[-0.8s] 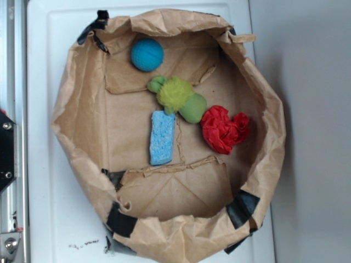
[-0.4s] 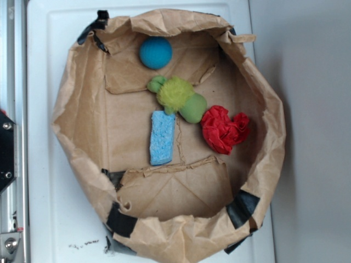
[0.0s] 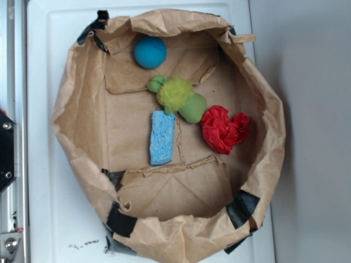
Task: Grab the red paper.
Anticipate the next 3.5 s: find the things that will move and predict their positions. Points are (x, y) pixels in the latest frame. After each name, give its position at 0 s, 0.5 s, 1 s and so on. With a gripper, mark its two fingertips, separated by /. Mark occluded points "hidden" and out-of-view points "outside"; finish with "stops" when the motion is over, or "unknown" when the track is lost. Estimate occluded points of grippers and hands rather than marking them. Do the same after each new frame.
crumpled red paper: (224, 129) (224, 129) (224, 129) (224, 129) (224, 130) (226, 131) (228, 135) (215, 136)
black robot gripper: outside outside (163, 101)/(152, 186) (172, 104)/(162, 182) (194, 107)/(191, 172) (214, 113)/(216, 162) (220, 121)/(221, 155) (205, 124)/(203, 157)

